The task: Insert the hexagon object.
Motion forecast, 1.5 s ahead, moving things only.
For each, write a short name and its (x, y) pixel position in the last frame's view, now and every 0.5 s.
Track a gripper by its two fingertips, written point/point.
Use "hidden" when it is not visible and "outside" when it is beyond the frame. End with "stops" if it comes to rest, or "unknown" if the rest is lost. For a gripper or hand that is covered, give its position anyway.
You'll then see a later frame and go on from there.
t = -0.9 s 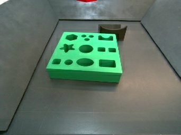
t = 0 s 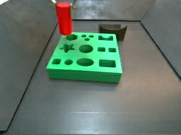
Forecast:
red hexagonal peg: (64, 19) (70, 23) (73, 28) (74, 32)
green shape-sorter block: (86, 56) (86, 56) (87, 55) (90, 54)
robot gripper: (57, 16)/(72, 17) (63, 20)/(76, 22) (67, 26)/(80, 27) (68, 30)/(81, 31)

